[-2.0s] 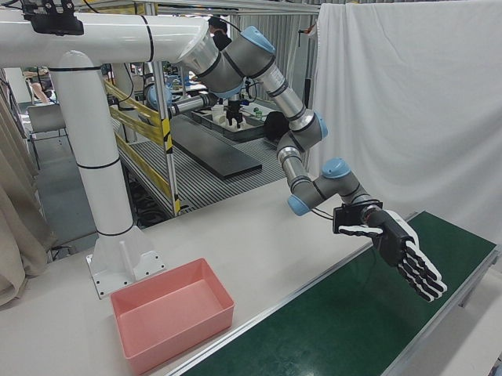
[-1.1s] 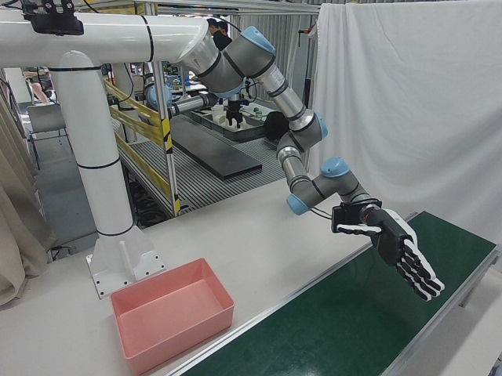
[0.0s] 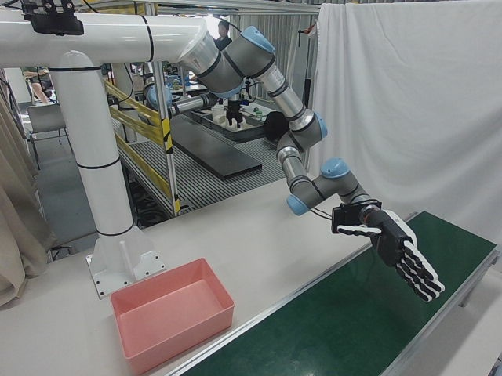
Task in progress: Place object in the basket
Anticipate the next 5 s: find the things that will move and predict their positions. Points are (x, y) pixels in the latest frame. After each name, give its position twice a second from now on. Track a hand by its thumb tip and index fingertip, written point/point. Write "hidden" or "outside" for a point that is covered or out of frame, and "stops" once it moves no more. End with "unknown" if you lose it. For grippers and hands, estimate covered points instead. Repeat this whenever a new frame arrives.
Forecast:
clear plastic bottle with red cap: hidden hidden hidden hidden hidden hidden hidden hidden (207, 373) (227, 371) (243, 368)
five-fingered robot hand: (338, 228)/(443, 288) (337, 228)/(442, 289) (337, 229)/(441, 290) (337, 228)/(442, 290) (337, 228)/(442, 289) (334, 231)/(440, 294) (327, 240)/(435, 306) (320, 250)/(430, 318) (312, 258)/(424, 328) (302, 265)/(415, 338) (291, 274)/(402, 350)

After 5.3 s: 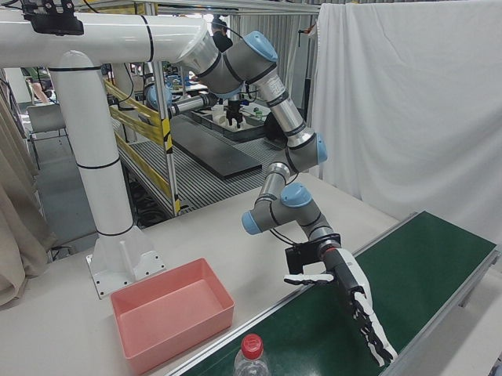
clear plastic bottle with red cap: (252, 367) (268, 360) (281, 354) (292, 349) (300, 341) (299, 330) (292, 312) (271, 293) (233, 280) (194, 268) (193, 274)
five-fingered robot hand: (285, 279)/(395, 357) (279, 296)/(386, 373) (270, 302)/(371, 374) (261, 304)/(355, 374) (258, 309)/(334, 369) (267, 320)/(302, 347) (266, 310)/(283, 323) (245, 288)/(261, 303) (205, 271)/(220, 291) (164, 254)/(179, 279) (157, 240)/(174, 283)

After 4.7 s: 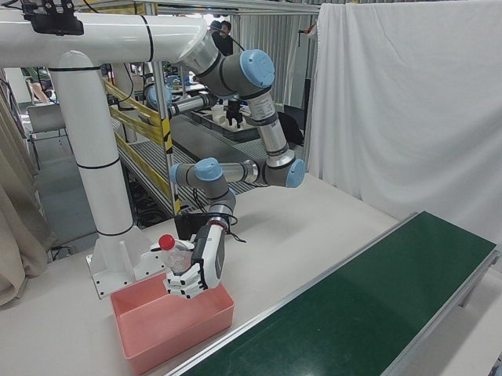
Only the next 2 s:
clear plastic bottle with red cap: (182, 264) (198, 279) (209, 290) (205, 289) (202, 289)
five-fingered robot hand: (151, 248)/(166, 276) (159, 236)/(178, 286) (167, 224)/(187, 292) (174, 218)/(188, 289) (181, 211)/(189, 285)

